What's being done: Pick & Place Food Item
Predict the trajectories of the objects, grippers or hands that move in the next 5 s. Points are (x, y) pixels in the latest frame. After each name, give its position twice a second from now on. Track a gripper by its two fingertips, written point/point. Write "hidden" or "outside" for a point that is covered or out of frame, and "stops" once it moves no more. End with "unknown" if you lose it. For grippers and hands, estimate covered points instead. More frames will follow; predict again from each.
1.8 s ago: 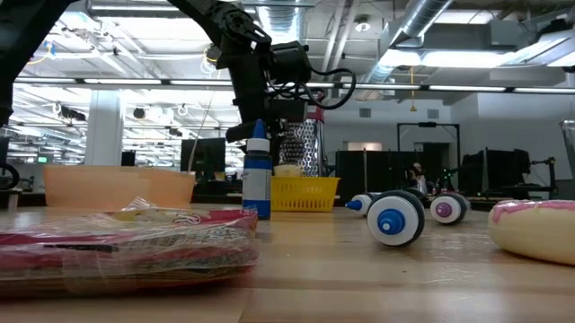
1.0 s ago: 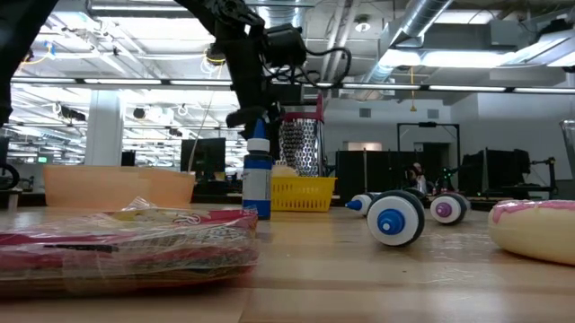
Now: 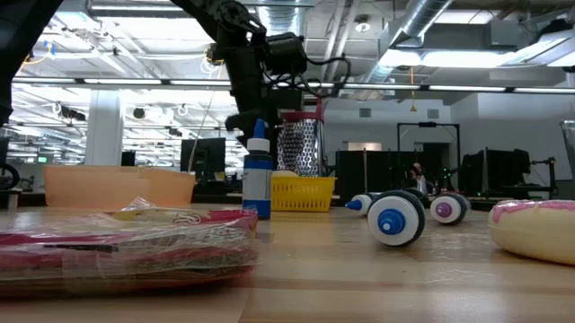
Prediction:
robot's left gripper: (275, 168)/(269, 172) (277, 171)/(271, 177) (279, 133)/(275, 138) (258, 56)/(253, 51) outside outside outside stops
robot's right gripper: outside outside outside outside outside (568, 161)/(530, 160) (564, 156)/(513, 165) (573, 198)/(516, 193) (571, 189)/(510, 193) (567, 203)/(511, 204) (562, 207)/(508, 209)

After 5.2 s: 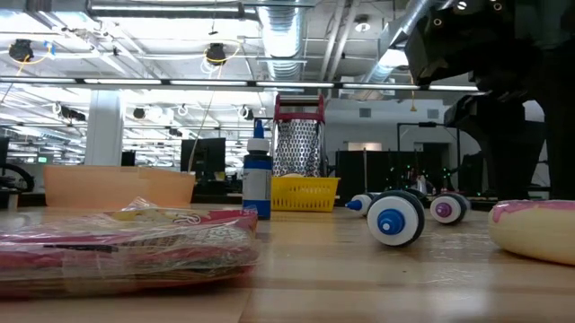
pink frosted toy donut: (550, 231) (550, 231) (548, 231) (545, 224) (542, 229) (541, 231) (541, 231) (541, 231) (541, 231) (539, 226) (493, 197)
robot's right gripper: (565, 213)/(510, 213) (570, 225)/(514, 221) (570, 235)/(514, 228) (547, 232)/(515, 228) (495, 193)/(474, 195) (535, 191)/(499, 194) (534, 203)/(496, 204) (542, 222)/(504, 220) (550, 236)/(516, 233) (541, 235)/(522, 233) (511, 208)/(495, 209)

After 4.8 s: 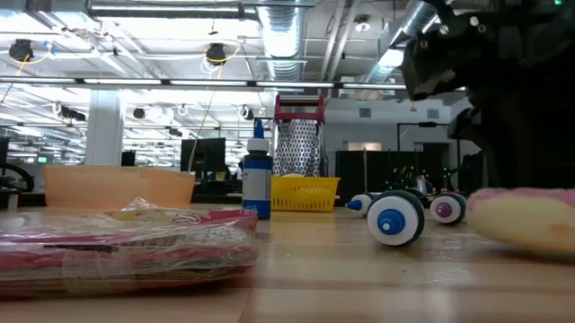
pink frosted toy donut: (535, 220) (430, 161) (324, 118) (313, 126) (314, 144) (314, 153) (312, 166) (309, 170) stops
robot's right gripper: (535, 226)/(516, 226) (418, 167)/(412, 167) (324, 122)/(326, 123) (309, 123)/(313, 127) (312, 142)/(317, 146) (315, 154)/(320, 157) (313, 164)/(318, 167) (309, 168)/(315, 170) (310, 165)/(320, 170) (328, 130)/(337, 136) (388, 129)/(390, 134)

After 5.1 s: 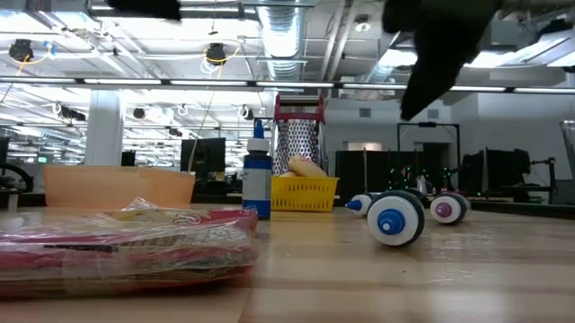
robot's left gripper: (182, 17)/(179, 6) (220, 109)/(217, 108) (252, 134)/(254, 132) (255, 133)/(256, 127) (236, 156)/(236, 153) (217, 131)/(215, 128) (200, 109)/(194, 104) stops
robot's right gripper: (400, 117)/(401, 124) (424, 42)/(418, 63) (430, 30)/(422, 52) (436, 21)/(427, 45) (436, 15)/(427, 40) (331, 67)/(336, 81) (276, 132)/(284, 137) (259, 140)/(268, 145) (252, 136)/(261, 144) stops

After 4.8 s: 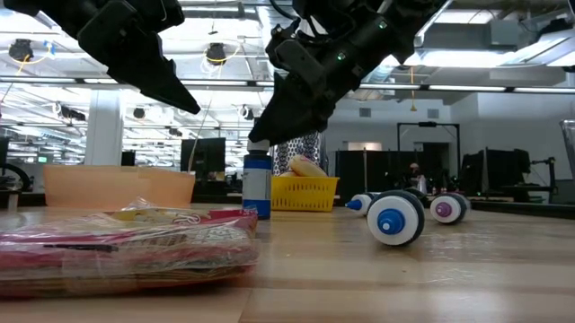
blue squeeze bottle: (257, 177) (251, 175) (255, 164) (330, 98) (426, 20) hidden hidden hidden hidden hidden hidden
robot's right gripper: (251, 138)/(259, 145) (249, 152)/(254, 155) (239, 132)/(243, 136) (294, 91)/(297, 97) outside outside outside outside outside outside/(564, 67) (558, 55)/(475, 69)

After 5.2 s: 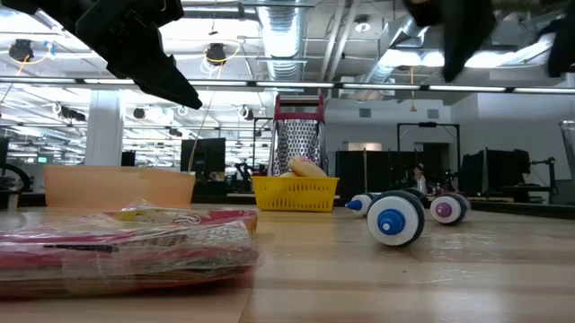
blue squeeze bottle: (396, 218) (396, 218) (396, 218) (396, 215) (392, 202) (389, 188) (477, 77) hidden hidden hidden hidden
robot's right gripper: (549, 80)/(454, 87) (455, 175)/(381, 156) (423, 208)/(358, 190) (430, 262)/(365, 238) (395, 252)/(363, 239) (348, 203)/(344, 201) (402, 43)/(402, 43) outside outside outside (526, 29)/(501, 27)

